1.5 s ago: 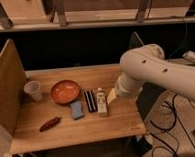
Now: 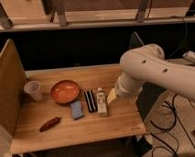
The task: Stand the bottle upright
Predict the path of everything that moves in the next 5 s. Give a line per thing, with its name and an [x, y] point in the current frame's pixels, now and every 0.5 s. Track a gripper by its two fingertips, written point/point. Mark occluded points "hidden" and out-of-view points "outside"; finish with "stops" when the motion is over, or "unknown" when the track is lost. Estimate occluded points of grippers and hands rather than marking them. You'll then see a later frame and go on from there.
robot's right gripper: [109, 104]/[130, 102] [109, 103]/[130, 100] [104, 93]/[124, 87] [106, 90]/[124, 84] [107, 88]/[125, 83] [111, 88]/[130, 84] [110, 88]/[129, 88] [104, 89]/[121, 86] [99, 90]/[114, 86] [105, 90]/[120, 84] [105, 89]/[120, 85]

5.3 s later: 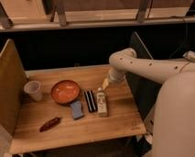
small plastic bottle with white cap: [102, 103] [102, 103] [102, 103] [102, 103] [102, 103] [102, 102] [103, 102] [103, 98] [106, 94] [108, 94] [108, 95]
robot's right gripper: [103, 90]/[118, 87] [97, 92]/[112, 89] [95, 95]/[109, 91] [96, 96]/[109, 94] [95, 97]/[109, 95] [96, 98]/[108, 95] [100, 96]/[103, 95] [100, 90]/[101, 90] [101, 86]/[102, 85] [103, 86]/[104, 85] [103, 85]/[104, 85]

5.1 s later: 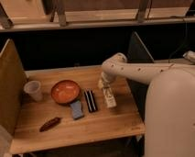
small plastic bottle with white cap: [108, 95] [108, 95] [108, 95] [108, 93] [107, 91] [106, 89] [103, 86] [108, 85] [109, 84] [106, 80] [97, 75]
robot's right gripper: [103, 86]/[104, 85] [103, 86]/[104, 85] [103, 86]/[104, 85] [102, 84]/[103, 84] [101, 81]/[102, 81] [100, 79]/[101, 79] [96, 77]/[97, 76] [100, 78]/[101, 77] [102, 77]/[102, 76] [99, 73]/[99, 72] [89, 68]/[90, 67]

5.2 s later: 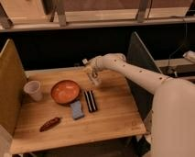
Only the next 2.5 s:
small plastic bottle with white cap: [92, 73] [88, 72] [84, 71] [82, 72] [81, 73] [81, 74]
robot's right gripper: [85, 67]/[86, 66] [79, 65]/[80, 64] [78, 64]/[79, 63] [76, 66]/[76, 65] [75, 67]/[75, 66] [75, 69]/[76, 68]

